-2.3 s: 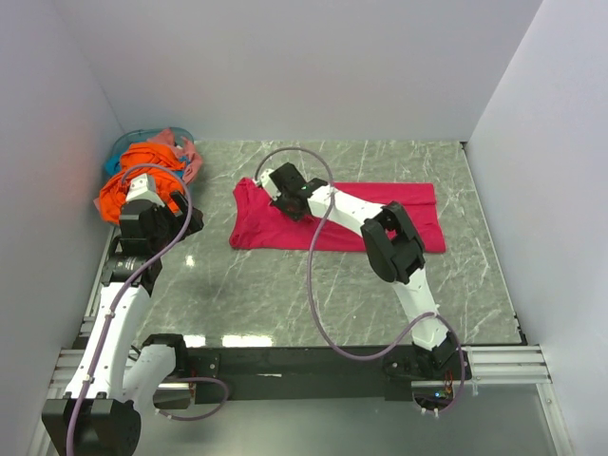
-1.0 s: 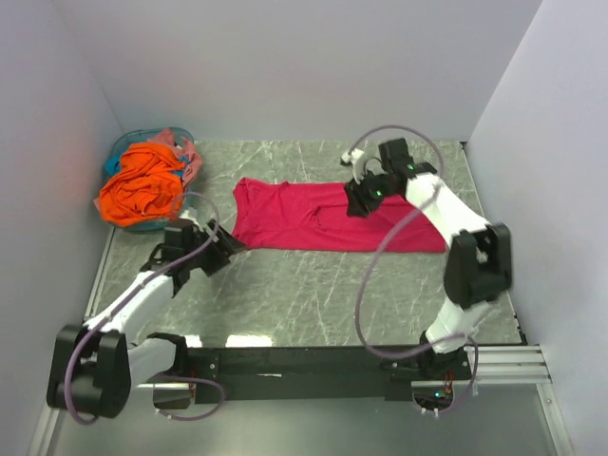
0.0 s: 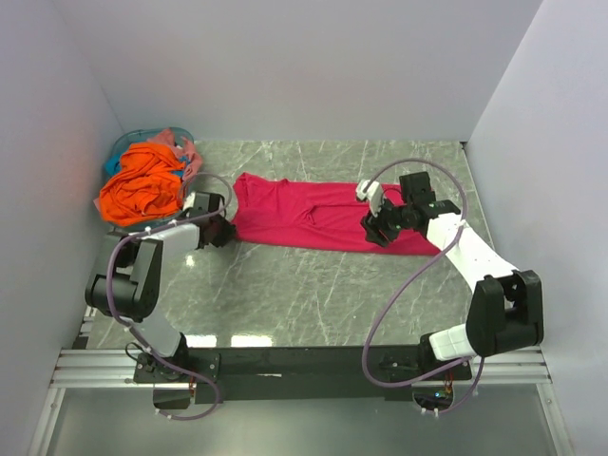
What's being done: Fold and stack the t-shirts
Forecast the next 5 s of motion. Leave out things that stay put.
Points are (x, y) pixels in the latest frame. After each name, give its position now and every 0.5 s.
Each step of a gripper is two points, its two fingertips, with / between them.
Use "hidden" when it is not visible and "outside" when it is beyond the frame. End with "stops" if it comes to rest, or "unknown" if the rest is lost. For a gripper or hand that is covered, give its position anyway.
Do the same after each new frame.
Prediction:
crimson t-shirt: (336, 215) (327, 214) (325, 214) (325, 214) (327, 216) (332, 222) (336, 227) (339, 231) (339, 231) (340, 230) (350, 224)
robot's left gripper: (232, 236)/(235, 232) (224, 216)/(229, 211) (214, 189)/(229, 177) (186, 194)/(207, 181) (193, 211)/(214, 199) (202, 212)/(221, 200) (198, 208)/(221, 197) (215, 233)/(233, 220) (220, 235)/(237, 222) (220, 234)/(236, 220) (223, 239)/(238, 225)
robot's right gripper: (366, 239)/(373, 225) (370, 267)/(372, 251) (378, 262)/(381, 247) (388, 259)/(390, 248) (394, 261)/(394, 261) (402, 287)/(403, 280) (372, 207)/(381, 193) (344, 195)/(356, 192) (335, 199)/(346, 196) (341, 199)/(341, 199) (364, 187)/(364, 187)

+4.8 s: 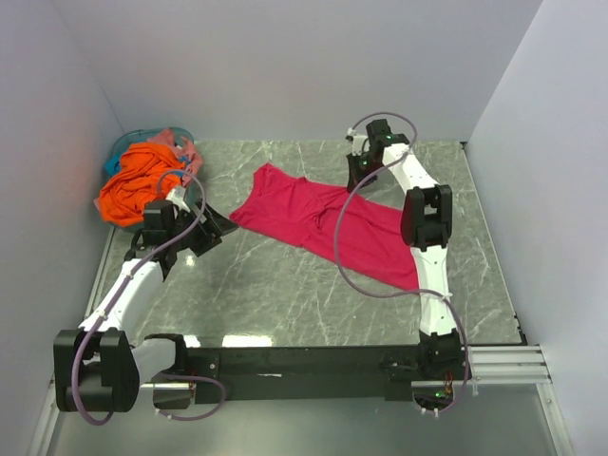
crimson t-shirt: (343, 227) (365, 220) (365, 219) (365, 219) (349, 216) (326, 211) (326, 211) (326, 211) (326, 231) (327, 256) (327, 256)
robot's left gripper: (221, 239)/(236, 225) (243, 239)/(258, 226) (269, 214)/(279, 203) (274, 197)/(276, 195) (250, 189)/(250, 189) (227, 179)/(228, 179) (220, 170)/(232, 162) (199, 157)/(214, 148) (205, 193)/(220, 185) (221, 216)/(234, 207) (241, 224)/(256, 213)
robot's right gripper: (349, 191)/(349, 191) (381, 189)/(388, 189) (388, 189)/(404, 186) (383, 203)/(401, 194) (380, 217)/(397, 201) (362, 283)/(370, 257) (361, 283)/(367, 261) (364, 276)/(364, 274) (353, 306)/(353, 306) (340, 340)/(333, 312) (347, 213)/(364, 201)

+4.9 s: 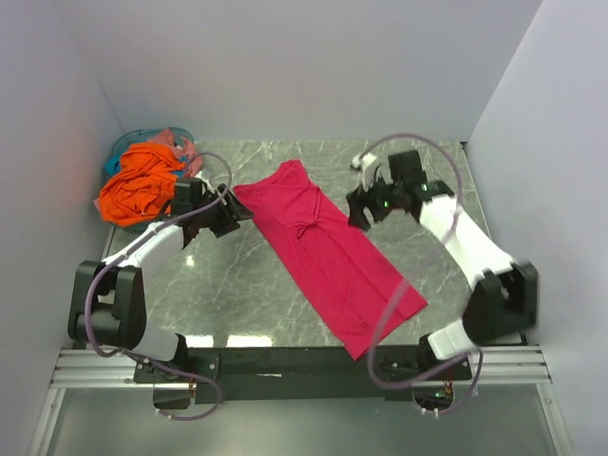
crimson t-shirt: (327, 256) (327, 256) (327, 256) (327, 256) (327, 256) (334, 249) (348, 241) (351, 239) (351, 239) (342, 233) (332, 228)
robot's left gripper: (240, 225)/(253, 214) (239, 223)/(256, 212) (242, 226)/(257, 215) (243, 226)/(258, 215) (242, 226)/(257, 215) (243, 216)/(258, 205) (256, 197)/(269, 188) (277, 188)/(287, 181) (288, 180)/(291, 177) (279, 173)/(279, 173) (254, 168)/(259, 164)
robot's right gripper: (348, 224)/(364, 208) (331, 196)/(346, 197) (323, 199)/(338, 202) (325, 203)/(330, 204) (327, 203)/(327, 203) (342, 194)/(342, 194) (367, 191)/(367, 191) (379, 199)/(393, 201) (374, 218)/(387, 214) (366, 227)/(378, 218) (366, 229)/(379, 213)

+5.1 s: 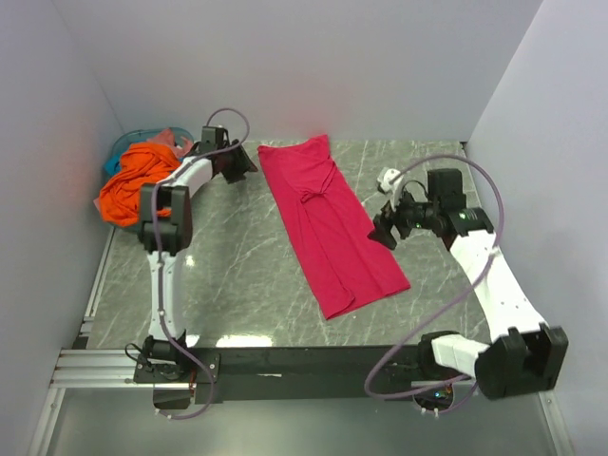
crimson t-shirt: (330, 227) (330, 227) (330, 227) (330, 227) (330, 227) (329, 227) (328, 227) (325, 224) (319, 210) (316, 198) (315, 194)
robot's left gripper: (246, 176)/(257, 169) (245, 169)/(273, 174) (308, 283)/(320, 308) (327, 298)/(335, 321) (329, 304)/(331, 308) (327, 309)/(327, 309) (323, 310)/(323, 310) (322, 308)/(322, 308) (311, 253)/(311, 253) (292, 217)/(292, 217) (288, 206)/(288, 206)
robot's right gripper: (368, 235)/(380, 211) (382, 259)/(383, 226) (396, 270)/(392, 238) (398, 273)/(395, 243) (399, 276)/(394, 247) (397, 306)/(388, 280) (390, 296)/(384, 283) (386, 287)/(386, 287) (367, 231)/(367, 231) (342, 190)/(342, 190) (339, 180)/(339, 180)

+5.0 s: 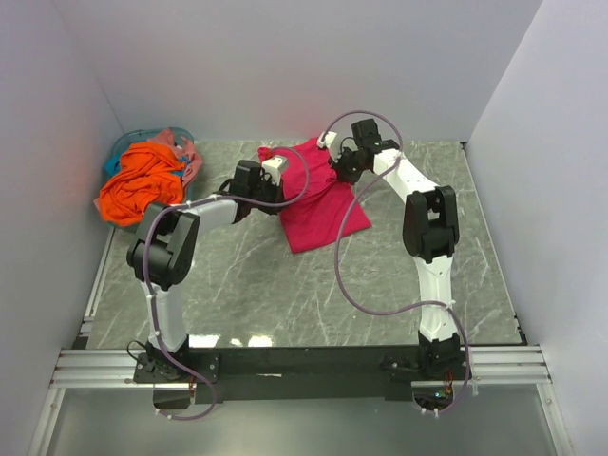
crimson t-shirt: (314, 194) (313, 193) (313, 192) (313, 192) (313, 192) (313, 191) (311, 191) (314, 200) (326, 236) (330, 266) (327, 251)
robot's left gripper: (288, 206)/(288, 206) (286, 201)/(286, 201) (284, 196)/(284, 196) (247, 166)/(268, 170) (293, 236)/(303, 256) (288, 236)/(298, 256) (288, 226)/(297, 240) (292, 236)/(292, 236) (314, 292)/(314, 292) (314, 325)/(314, 325) (293, 257)/(293, 257)
robot's right gripper: (338, 180)/(338, 180) (336, 177)/(336, 177) (336, 174)/(336, 173) (334, 172)/(346, 159) (365, 240)/(361, 220) (358, 230)/(353, 209) (354, 226)/(350, 210) (351, 222)/(351, 222) (376, 276)/(376, 276) (387, 305)/(387, 305) (363, 236)/(363, 236)

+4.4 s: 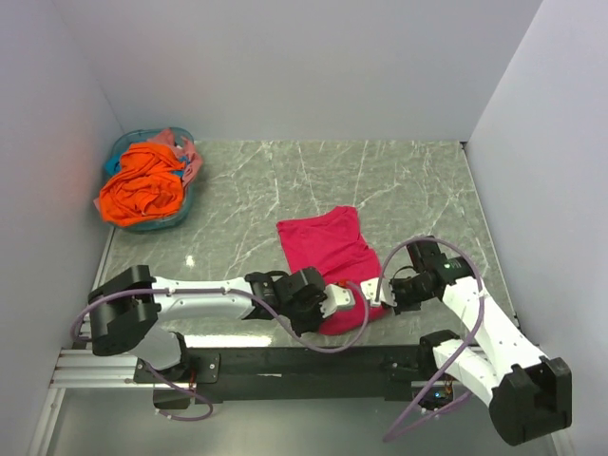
crimson t-shirt: (332, 270) (328, 255) (324, 241) (320, 226) (324, 238) (328, 251) (328, 252) (324, 241) (322, 236) stops
robot's left gripper: (317, 329)/(317, 329) (303, 278)/(303, 278) (282, 218)/(282, 218) (282, 214)/(282, 214) (284, 221)/(284, 221) (300, 300)/(300, 300) (296, 283)/(296, 283) (281, 235)/(281, 235) (284, 222)/(284, 222) (284, 219)/(284, 219) (262, 201)/(287, 210)
robot's right gripper: (387, 305)/(387, 305) (372, 255)/(372, 255) (337, 190)/(337, 190) (339, 194)/(339, 194) (351, 210)/(351, 210) (374, 274)/(374, 274) (375, 272)/(375, 272) (355, 222)/(355, 222) (354, 215)/(354, 215) (353, 212)/(353, 212) (349, 200)/(362, 189)

